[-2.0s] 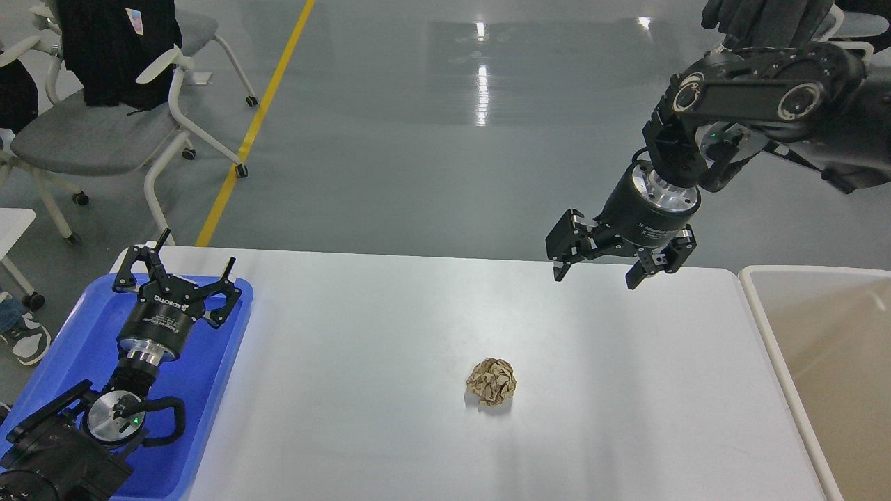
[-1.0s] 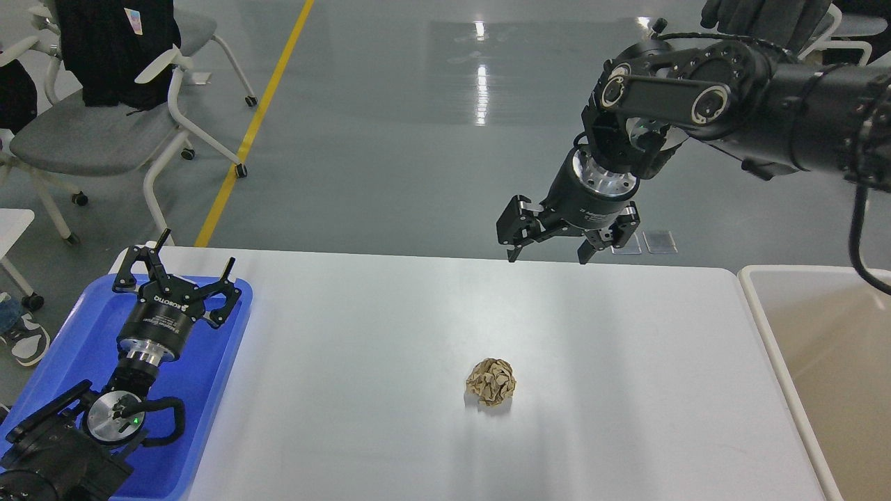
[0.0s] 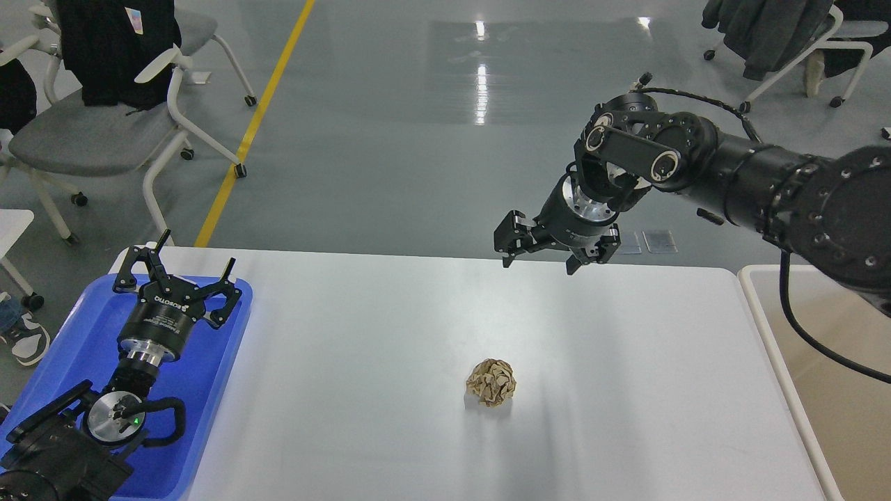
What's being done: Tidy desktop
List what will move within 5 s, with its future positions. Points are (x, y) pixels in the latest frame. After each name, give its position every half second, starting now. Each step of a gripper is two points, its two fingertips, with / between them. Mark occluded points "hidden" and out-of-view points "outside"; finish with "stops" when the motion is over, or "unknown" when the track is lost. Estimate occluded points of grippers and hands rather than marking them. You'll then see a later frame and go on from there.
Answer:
robot's right gripper: (502, 253)/(558, 263) (493, 293)/(547, 306) (491, 320)/(544, 336) (463, 343)/(511, 366) (494, 326)/(545, 335) (465, 364)/(513, 353) (476, 364)/(521, 349) (459, 359)/(504, 356) (469, 358)/(512, 361) (481, 368)/(521, 369) (506, 364)/(506, 364)

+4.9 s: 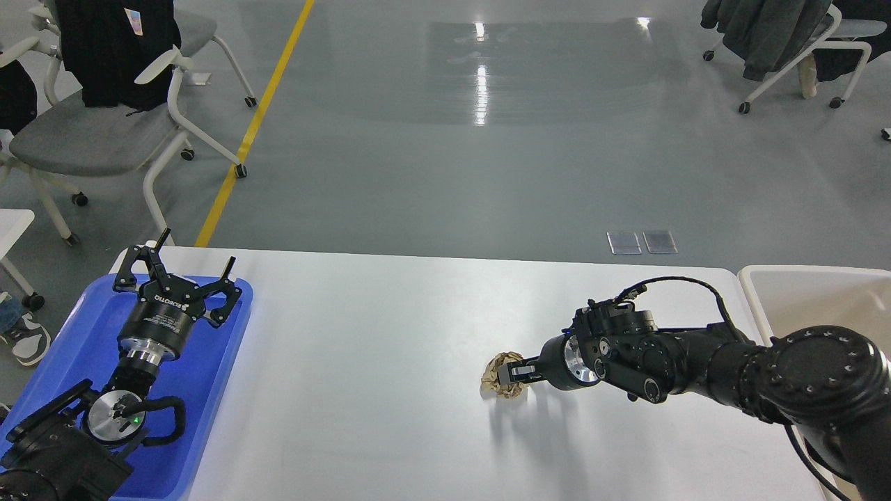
crumpled brown paper ball: (505, 376) (491, 355) (498, 298) (513, 229) (576, 177) (805, 173) hidden (884, 380) (887, 393) hidden hidden
robot's right gripper: (505, 367)/(505, 367) (484, 344)/(484, 344) (496, 294)/(496, 294) (505, 207)/(505, 207) (556, 162)/(556, 162) (803, 160)/(803, 160) outside outside (883, 388)/outside (890, 370)/outside outside

